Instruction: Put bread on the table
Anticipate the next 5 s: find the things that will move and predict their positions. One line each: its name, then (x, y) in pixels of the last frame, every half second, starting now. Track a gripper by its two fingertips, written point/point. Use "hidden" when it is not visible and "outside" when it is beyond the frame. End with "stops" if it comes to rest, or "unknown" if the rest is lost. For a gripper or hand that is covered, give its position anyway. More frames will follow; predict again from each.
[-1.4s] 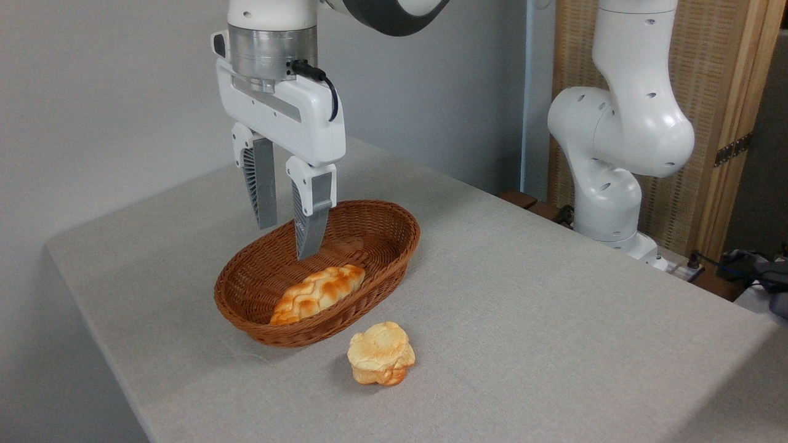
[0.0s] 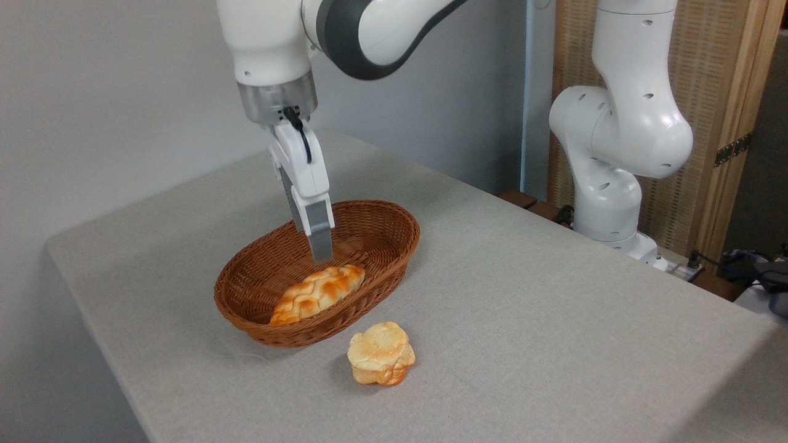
long braided bread loaf: (316, 295) (316, 295) (316, 295) (316, 295) (316, 295) (316, 295) (311, 289) (306, 282) (300, 262) (332, 277) (386, 322)
robot gripper: (303, 230)/(324, 261) (310, 255)/(329, 285) (312, 274)/(331, 303) (310, 277)/(329, 305) (312, 281)/(328, 303) (318, 287)/(326, 299) (313, 278)/(321, 290) (309, 270)/(315, 280) (307, 250)/(312, 258) (336, 260)/(345, 269) (388, 298)/(400, 308)

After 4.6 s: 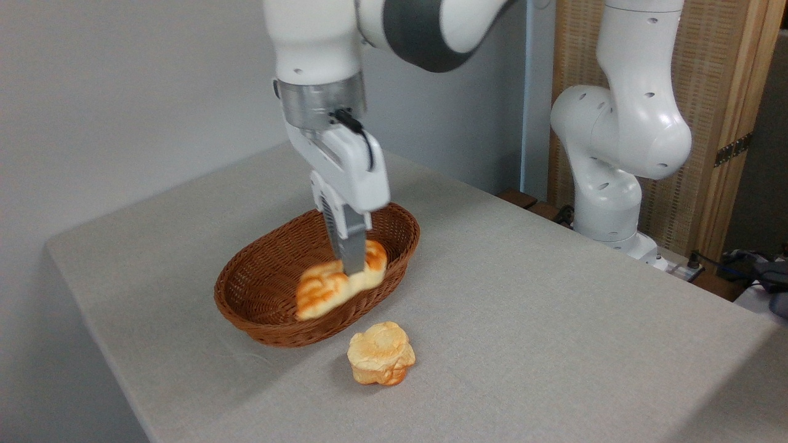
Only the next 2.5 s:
long braided bread loaf: (340, 282) (398, 332) (421, 364) (433, 379) (442, 389) (447, 395)
robot gripper: (343, 263)/(353, 273) (399, 306)/(411, 316) (409, 323)/(434, 344) (373, 298)/(403, 324) (325, 262)/(359, 293) (297, 241)/(332, 274)

